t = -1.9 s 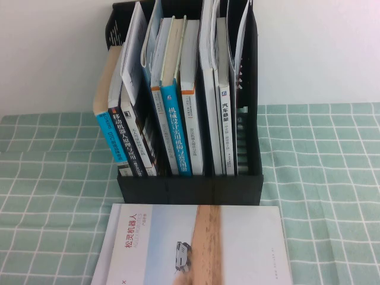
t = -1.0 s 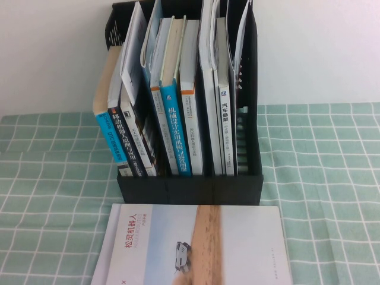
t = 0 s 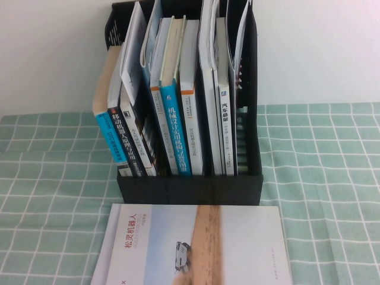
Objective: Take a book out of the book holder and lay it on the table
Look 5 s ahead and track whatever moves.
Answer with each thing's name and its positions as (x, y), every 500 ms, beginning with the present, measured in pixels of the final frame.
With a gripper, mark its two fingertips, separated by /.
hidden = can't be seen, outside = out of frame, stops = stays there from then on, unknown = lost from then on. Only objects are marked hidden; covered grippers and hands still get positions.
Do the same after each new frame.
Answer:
robot's left gripper: outside outside outside (170, 89)/(170, 89) (224, 89)/(224, 89) (244, 84)/(244, 84) (242, 89)/(242, 89) (239, 81)/(239, 81) (240, 63)/(240, 63) (239, 53)/(239, 53) (239, 52)/(239, 52)
robot's right gripper: outside outside outside outside outside outside outside (358, 171)/(361, 168) (318, 189)/(331, 175) (310, 195)/(321, 182) outside

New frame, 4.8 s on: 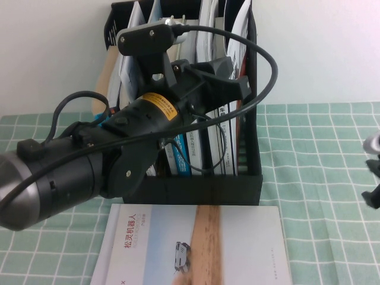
thin booklet with robot arm cover: (237, 87) (237, 87) (237, 87) (237, 88) (237, 88) (238, 88) (270, 71) (301, 55) (314, 45) (267, 107) (239, 196)
robot's left gripper: (239, 53)/(239, 53) (240, 53)/(240, 53) (243, 56)/(243, 56) (248, 60)/(248, 60) (251, 60)/(251, 60) (251, 57)/(251, 57) (252, 56)/(252, 56) (242, 83)/(242, 83) (100, 83)/(100, 83) (38, 113)/(38, 113) (64, 164)/(64, 164)
robot's right gripper: (376, 168)/outside (342, 94)/(350, 89) (270, 143)/(280, 131) (251, 131)/(266, 116) (248, 112)/(265, 100) (238, 116)/(254, 102) (243, 122)/(246, 120) (276, 79)/(276, 78) outside (284, 100)/(285, 100) (251, 184)/(251, 183)

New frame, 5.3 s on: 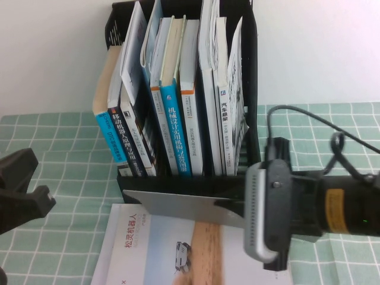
thin booklet with robot arm cover: (220, 213) (195, 200) (181, 208) (199, 261) stops
robot's left gripper: (47, 154)/(47, 154) (46, 151)/(46, 151) (50, 151)/(50, 151) (56, 148)/(56, 148) (47, 149)/(47, 149) (46, 149)/(46, 149) (47, 147)/(47, 147) (47, 147)/(48, 147) outside outside (13, 284)/(13, 284)
robot's right gripper: (215, 201)/(215, 200) (177, 189)/(177, 189) (173, 215)/(174, 187) (165, 212)/(169, 178) outside outside outside outside stops

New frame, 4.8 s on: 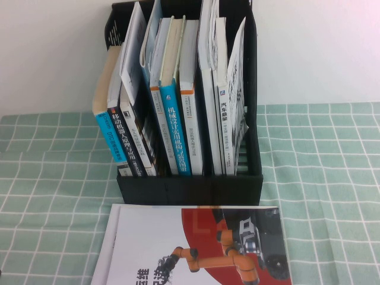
robot's left gripper: (1, 266)/(1, 266) outside stops

